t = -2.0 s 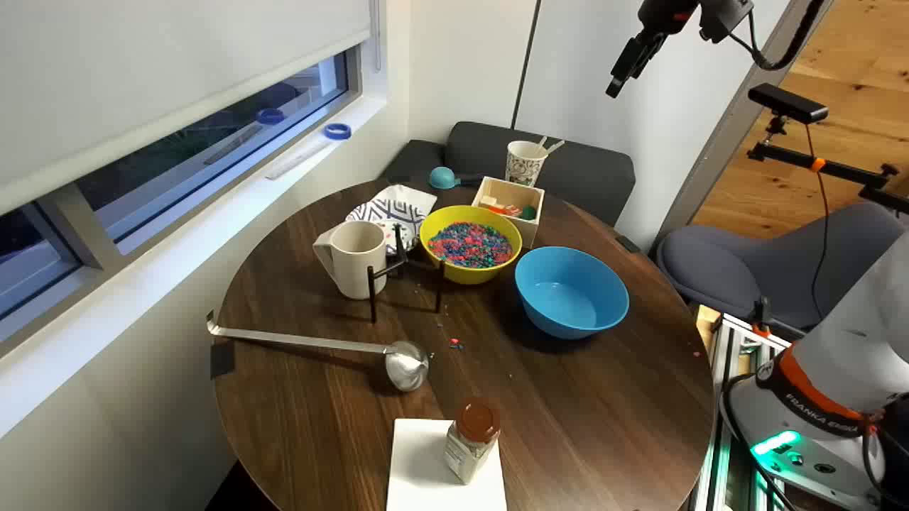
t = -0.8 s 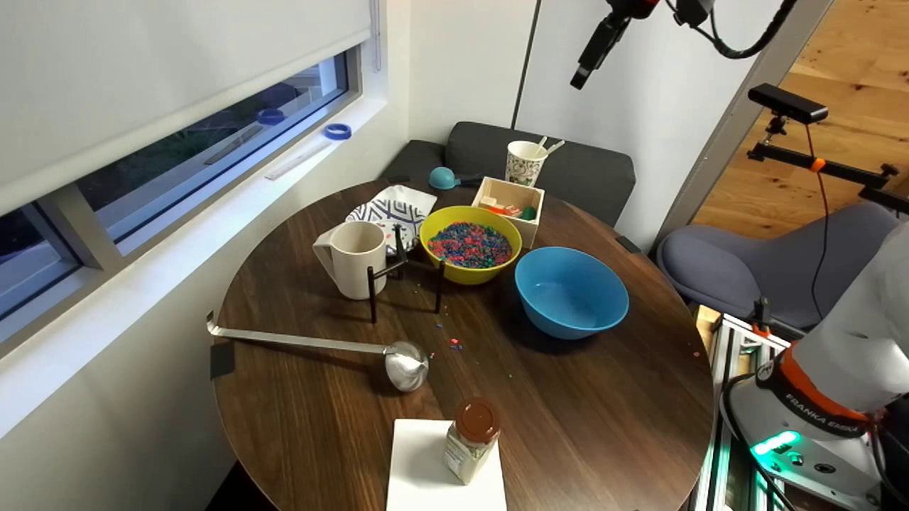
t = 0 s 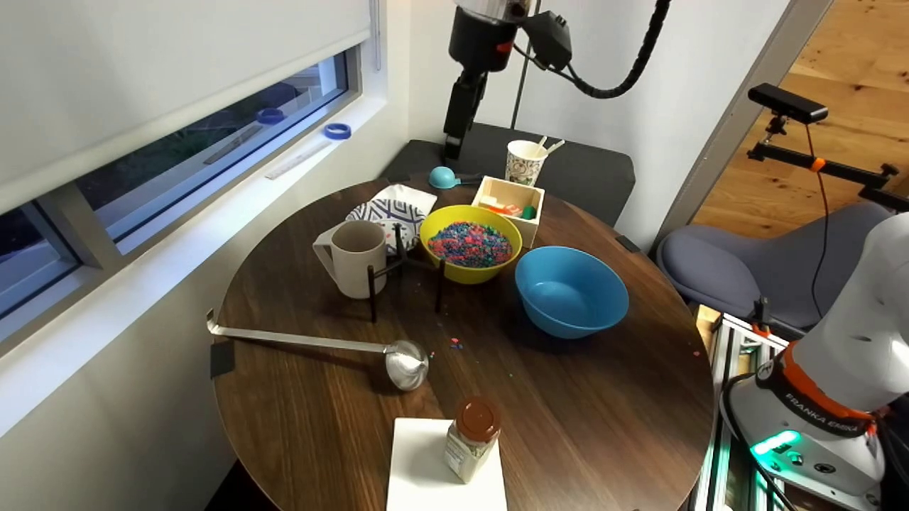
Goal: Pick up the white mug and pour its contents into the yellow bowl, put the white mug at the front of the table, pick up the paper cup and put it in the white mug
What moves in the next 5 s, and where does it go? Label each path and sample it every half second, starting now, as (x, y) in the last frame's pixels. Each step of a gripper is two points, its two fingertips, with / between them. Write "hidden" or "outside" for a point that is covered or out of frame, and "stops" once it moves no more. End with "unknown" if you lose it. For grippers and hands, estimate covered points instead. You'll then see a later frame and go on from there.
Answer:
white mug: (354, 260) (354, 260) (354, 260) (354, 260) (354, 260) (353, 243) (353, 219) (408, 164) (477, 104) (510, 84) (539, 79)
gripper: (464, 129)/(453, 156) (418, 172)/(405, 204) (404, 196)/(386, 230) (391, 197)/(365, 229) (381, 214)/(361, 237) (375, 223)/(371, 228) (367, 208)/(366, 209) (418, 131)/(417, 132) (488, 57)/(488, 59) (517, 40)/(517, 44) (542, 46)/(541, 50)

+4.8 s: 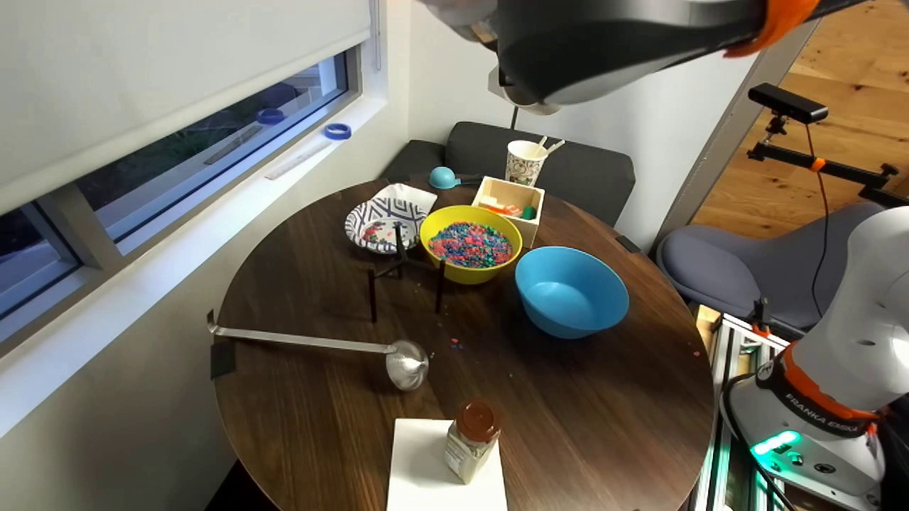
white mug: (523, 80) (563, 78) (552, 78) (538, 78) (536, 72) (541, 86) (532, 100) (522, 106) (479, 137) (446, 150) (440, 159)
gripper: (532, 42)/(532, 46) (548, 47)/(547, 52) (528, 49)/(528, 53) (506, 60)/(506, 64) (519, 35)/(519, 39) (543, 55)/(542, 58) (537, 66)/(536, 69) (536, 68)/(535, 71) (488, 109)/(487, 111) (460, 126)/(459, 127) (451, 137)/(450, 137)

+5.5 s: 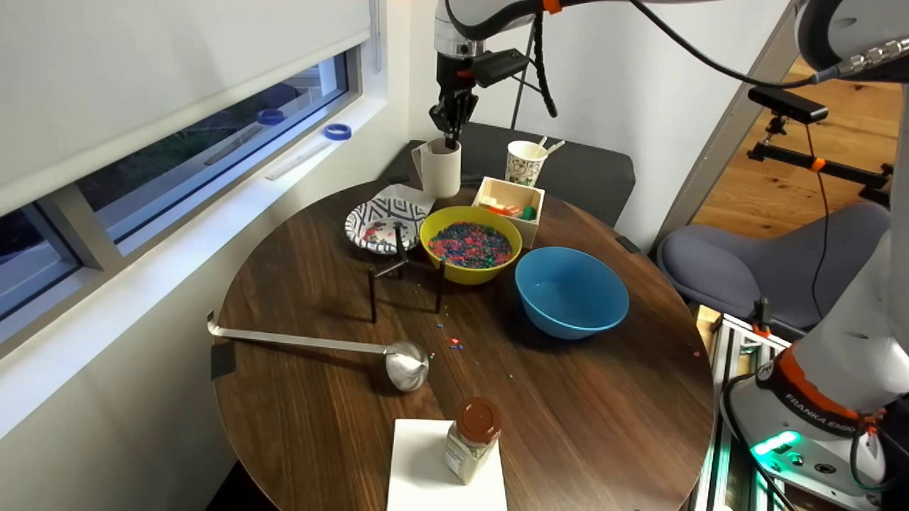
patterned paper cup: (524, 166) (524, 166) (524, 166) (524, 166) (524, 166) (524, 166) (524, 166) (524, 166) (525, 161) (529, 148) (509, 115)
gripper: (453, 146)/(452, 147) (454, 152)/(452, 153) (457, 146)/(446, 153) (470, 102)/(449, 117) (516, 80)/(495, 93) (538, 110)/(505, 118) (529, 138)/(492, 143) (524, 154)/(494, 157) (515, 165)/(506, 166) (518, 148)/(517, 148) (499, 99)/(498, 99)

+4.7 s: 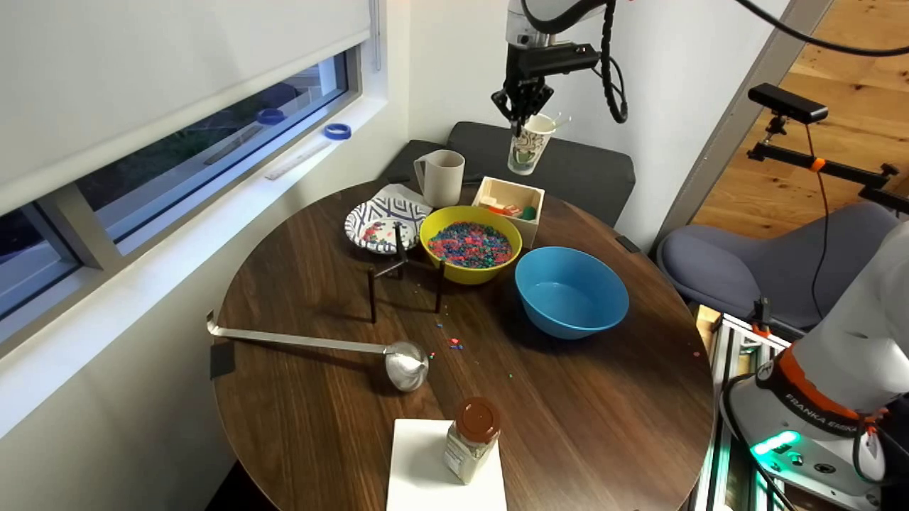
patterned paper cup: (530, 143) (498, 104) (473, 108) (452, 123) (453, 129) (449, 133) (447, 143) (445, 152) stops
gripper: (519, 134)/(518, 135) (489, 90)/(488, 90) (464, 94)/(463, 95) (442, 110)/(441, 111) (445, 117)/(444, 118) (439, 122)/(438, 122) (436, 136)/(435, 137) (433, 143)/(431, 144) (438, 130)/(419, 142) (438, 65)/(412, 85) (447, 40)/(424, 53)

